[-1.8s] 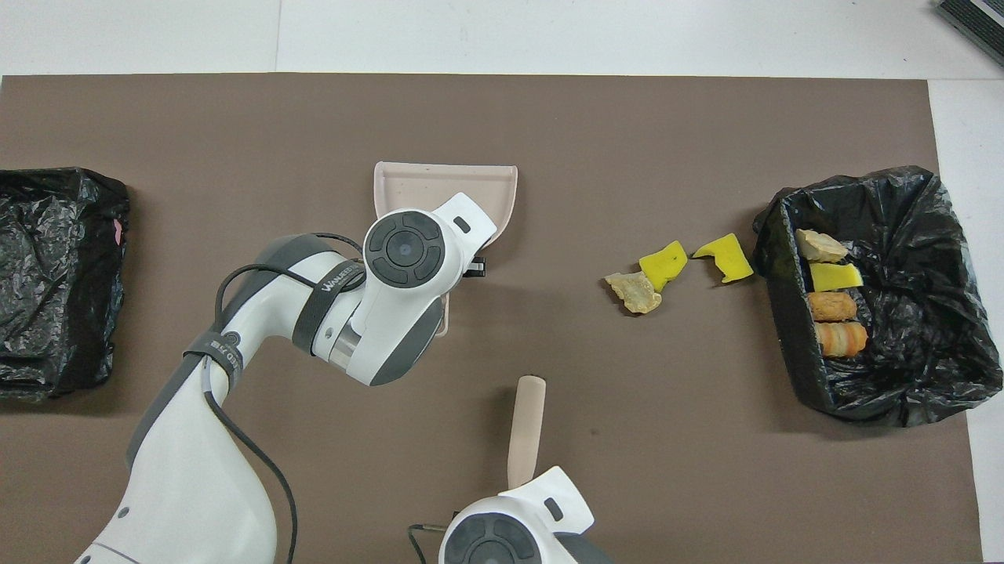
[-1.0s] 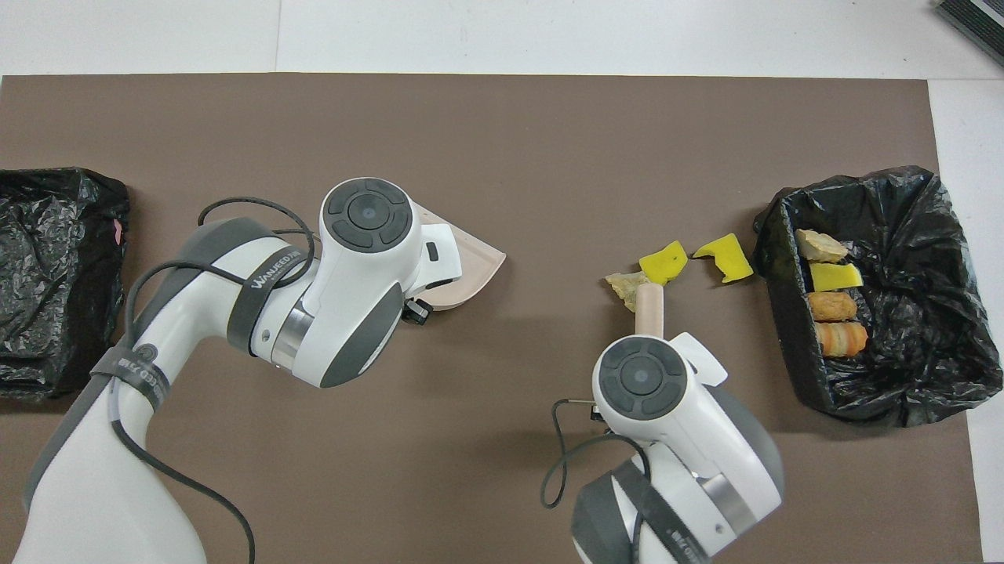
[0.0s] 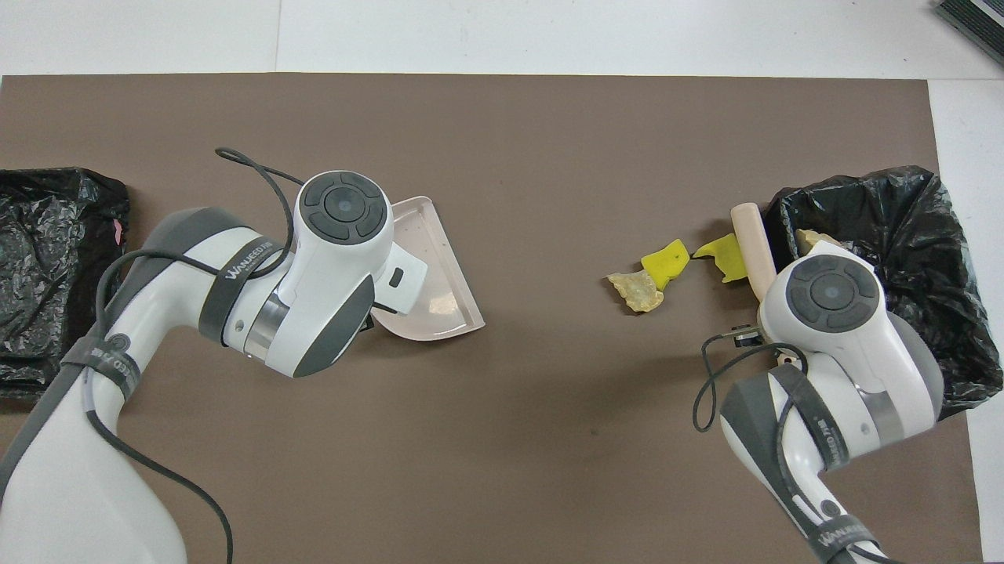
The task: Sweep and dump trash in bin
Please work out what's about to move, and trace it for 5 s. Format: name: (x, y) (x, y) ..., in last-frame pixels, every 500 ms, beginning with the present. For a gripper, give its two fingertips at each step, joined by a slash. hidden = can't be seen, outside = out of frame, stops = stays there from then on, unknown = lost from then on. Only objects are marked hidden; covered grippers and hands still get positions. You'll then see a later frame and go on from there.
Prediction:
beige dustpan: (394, 288) (397, 304) (400, 315) (404, 322) (405, 324) (406, 326) (408, 328) (408, 329) (388, 322) (290, 295) (121, 276)
beige hand brush: (772, 298) (696, 318) (600, 333) (555, 330) (618, 347) (606, 378) (539, 381) (498, 379) (527, 388) (502, 429) (452, 466)
yellow sponge chunk: (664, 263) (631, 272) (538, 313) (509, 325) (505, 329) (505, 329) (470, 324) (429, 318) (399, 308) (296, 284) (126, 268)
notched yellow sponge piece: (723, 257) (670, 271) (561, 289) (523, 291) (520, 291) (521, 291) (484, 285) (444, 281) (425, 276) (334, 250) (162, 226)
croissant piece: (634, 291) (617, 304) (575, 341) (569, 344) (572, 343) (569, 344) (504, 351) (443, 357) (405, 356) (301, 336) (136, 321)
robot's left gripper: (348, 305)/(340, 286) (346, 324)/(340, 304) (348, 336)/(342, 316) (351, 344)/(346, 324) (351, 346)/(346, 326) (351, 348)/(346, 328) (353, 351)/(349, 331) (354, 351)/(349, 331) (338, 331)/(338, 310) (212, 305)/(214, 281) outside
robot's right gripper: (785, 331)/(767, 334) (707, 347)/(692, 350) (615, 367)/(600, 370) (556, 366)/(540, 368) (639, 377)/(623, 376) (616, 425)/(599, 423) (556, 418)/(540, 419) (491, 421)/(475, 423) (552, 431)/(534, 433) (517, 474)/(499, 475) (458, 513)/(441, 514)

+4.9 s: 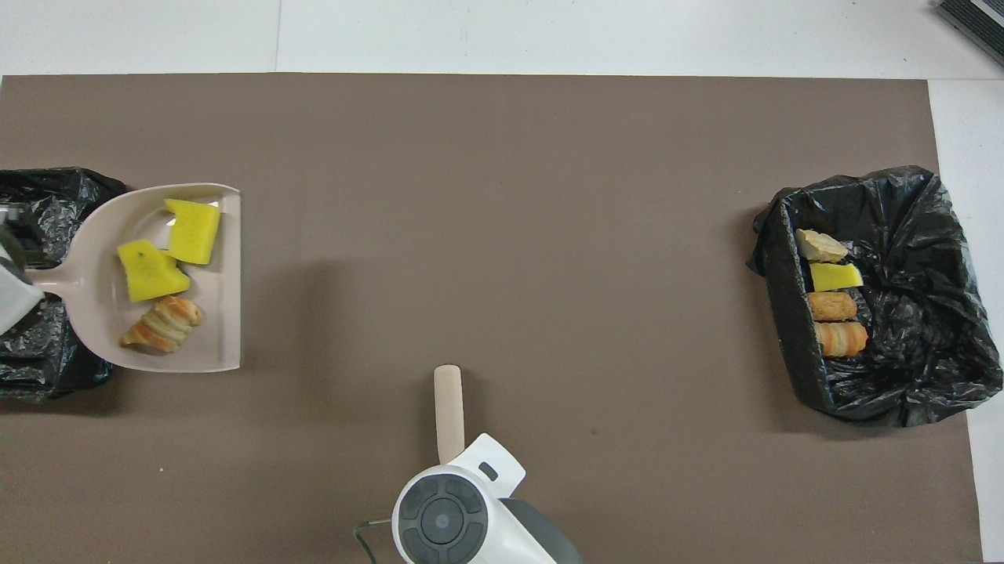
beige dustpan: (144, 279) (22, 265) hidden hidden hidden hidden (3, 254) (111, 245) (250, 231) (388, 223) (450, 241)
yellow sponge chunk: (151, 269) (23, 264) hidden hidden hidden hidden hidden hidden hidden hidden hidden
notched yellow sponge piece: (191, 229) (42, 215) hidden hidden hidden hidden hidden hidden hidden hidden hidden
croissant piece: (162, 324) (32, 309) hidden hidden hidden hidden hidden hidden hidden hidden hidden
robot's left gripper: (41, 296)/(42, 269) outside outside outside outside outside outside (22, 274)/(7, 250) (236, 277)/(211, 270) (394, 270)/(372, 270) (460, 283)/(439, 284)
robot's right gripper: (463, 511)/(446, 512) (466, 509)/(432, 509) (519, 475)/(451, 476) (630, 402)/(553, 415) (759, 331)/(687, 354) (861, 296)/(787, 320) (919, 277)/(841, 295) (936, 271)/(856, 284) stops

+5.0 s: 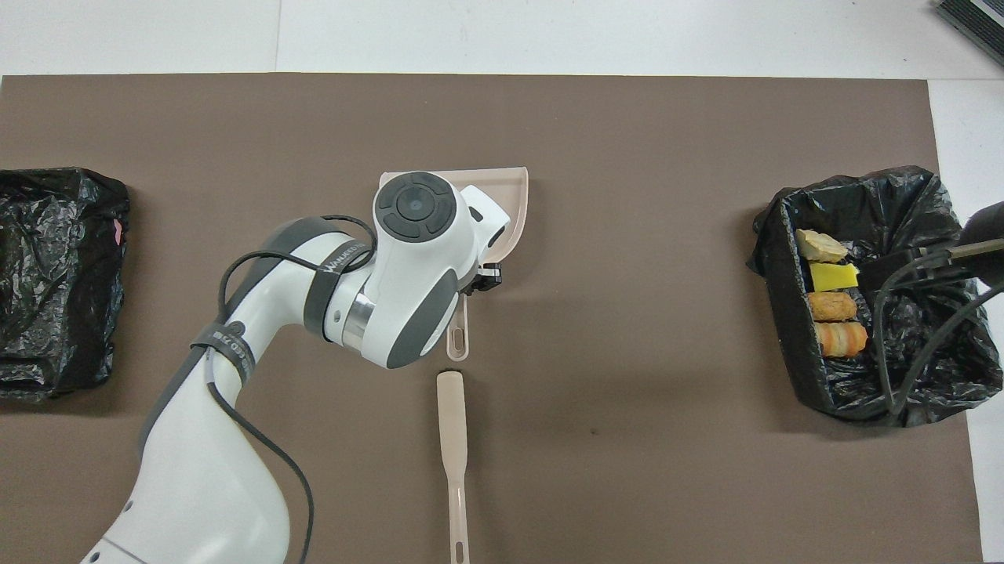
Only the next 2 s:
robot's left gripper: (465, 287)/(445, 287) (472, 271)/(426, 274) (334, 252)/(268, 248) (121, 267)/(30, 260) (51, 250)/outside

